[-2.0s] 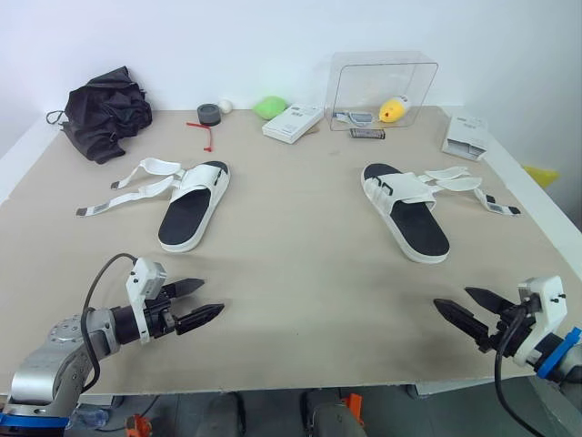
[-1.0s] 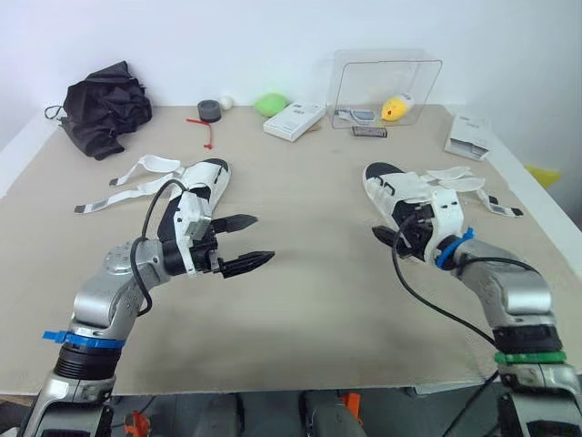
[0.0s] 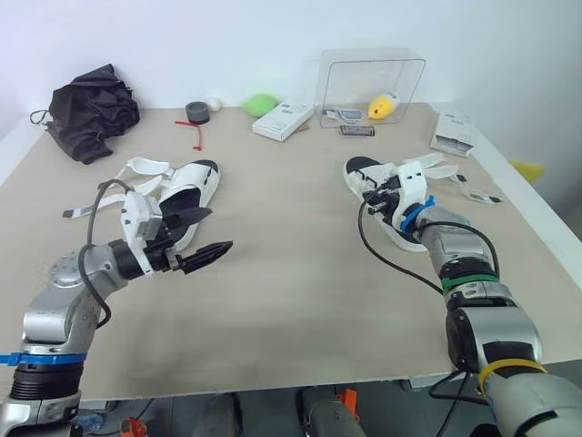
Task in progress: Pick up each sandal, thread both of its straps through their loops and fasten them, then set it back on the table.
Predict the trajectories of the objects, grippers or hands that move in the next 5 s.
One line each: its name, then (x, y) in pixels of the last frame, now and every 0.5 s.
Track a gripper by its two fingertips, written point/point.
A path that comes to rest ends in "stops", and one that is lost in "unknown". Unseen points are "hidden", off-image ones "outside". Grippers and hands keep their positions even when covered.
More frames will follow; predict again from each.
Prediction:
white and black strap sandal: (393, 198) (349, 226) (314, 249) (311, 255) (312, 255) (308, 254) (312, 253) (315, 252) stops
left gripper: (213, 210)/(233, 242) (215, 220)/(228, 245) (225, 234)/(231, 250) (258, 258)/(260, 261) (266, 259)/(267, 263) (266, 266)/(267, 272) (270, 265)/(269, 270) stops
right gripper: (363, 195)/(375, 190) (332, 240)/(341, 234) (307, 277)/(314, 270) (305, 283)/(312, 276) (305, 284)/(312, 276) (303, 281)/(310, 274) (306, 276)/(313, 269) (311, 254)/(316, 250) (315, 231)/(320, 231) (302, 213)/(307, 216) (283, 198)/(290, 202)

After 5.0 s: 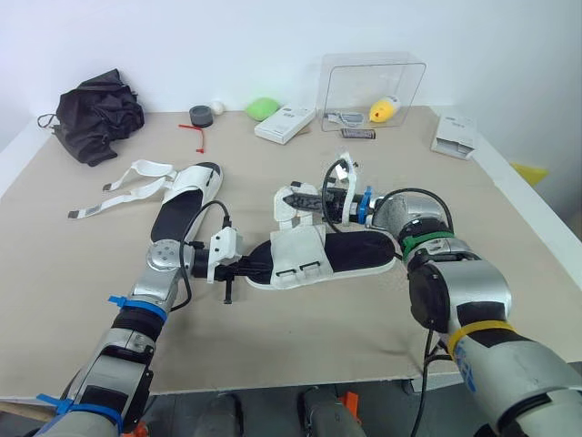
white and black strap sandal: (316, 251) (316, 251) (316, 251) (316, 251) (321, 253) (330, 271) (326, 262) (323, 253) stops
left gripper: (272, 266)/(270, 271) (272, 267)/(270, 272) (272, 267)/(270, 273) (273, 269)/(271, 274) (277, 269)/(276, 274) (279, 270)/(277, 276) (282, 273)/(280, 279) (285, 276)/(283, 282) stops
right gripper: (283, 198)/(290, 202) (283, 168)/(291, 178) (290, 166)/(294, 172) (281, 163)/(285, 165) (298, 229)/(302, 226) (302, 296)/(308, 268) (313, 286)/(312, 253) (324, 276)/(316, 239) (301, 263)/(301, 234) (277, 249)/(286, 229) (286, 265)/(293, 245)

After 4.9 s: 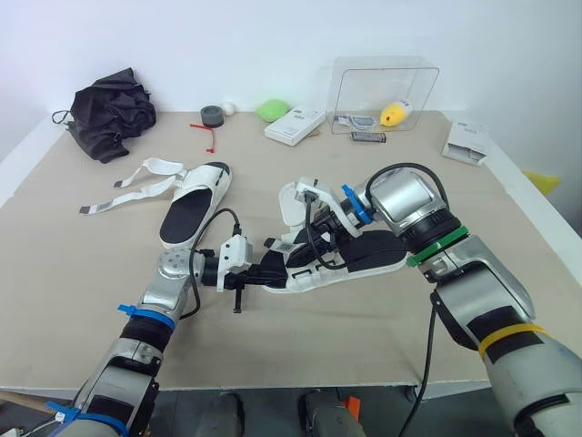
white and black strap sandal: (327, 253) (327, 253) (327, 253) (327, 253) (328, 254) (331, 256) (335, 257) (338, 258) stops
right gripper: (286, 265)/(293, 243) (288, 263)/(293, 255) (286, 247)/(288, 242) (298, 244)/(301, 246) (314, 239)/(316, 248) (342, 228)/(342, 245) (388, 237)/(390, 236) (407, 288)/(409, 261) (382, 323)/(385, 300) (382, 320)/(388, 300) (380, 318)/(384, 312)

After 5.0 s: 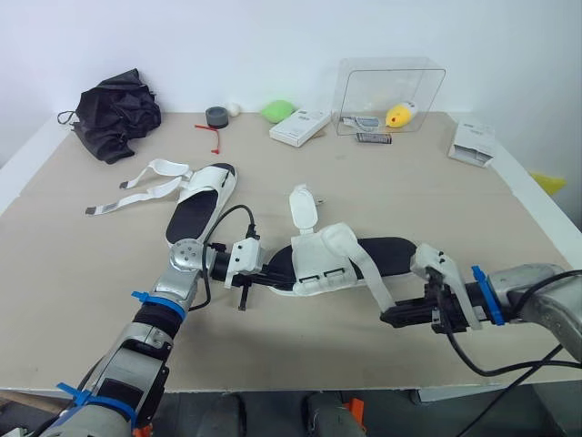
right gripper: (380, 318)/(384, 312) (321, 247)/(325, 247) (321, 251)/(325, 252) (320, 256)/(325, 257) (320, 260)/(324, 262) (318, 260)/(323, 261) (317, 239)/(321, 241) (314, 253)/(319, 254) (314, 245)/(319, 246) (315, 259)/(320, 261) (318, 266)/(322, 266)

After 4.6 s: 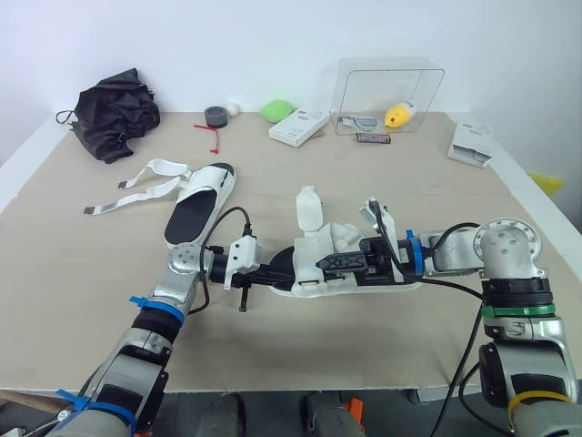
white and black strap sandal: (343, 261) (343, 262) (343, 263) (344, 264) (346, 266) (346, 266) (346, 266) (347, 267) (348, 268) (349, 270) (351, 272)
right gripper: (316, 264)/(320, 265) (318, 266)/(323, 267) (321, 268)/(325, 269) (323, 270)/(328, 270) (323, 270)/(329, 266) (326, 254)/(331, 248) (316, 249)/(321, 248) (318, 250)/(322, 249) (320, 260)/(325, 259) (339, 298)/(340, 284) (357, 335)/(355, 309)

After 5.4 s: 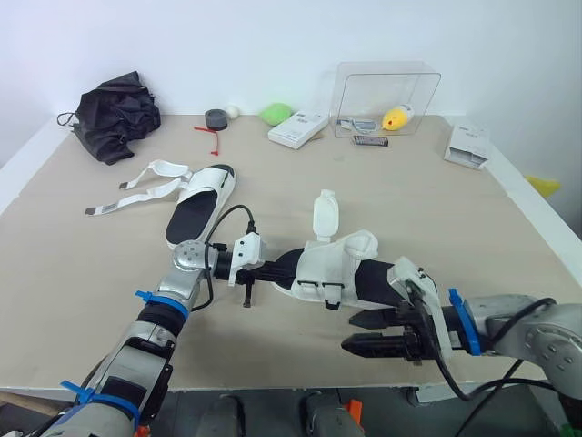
right gripper: (341, 344)/(348, 320) (328, 317)/(342, 299) (319, 310)/(326, 304) (319, 317)/(323, 312) (312, 293)/(316, 288) (307, 233)/(312, 234) (317, 223)/(322, 226) (319, 211)/(324, 214) (308, 193)/(313, 197) (297, 176)/(303, 179) (291, 166)/(296, 168)

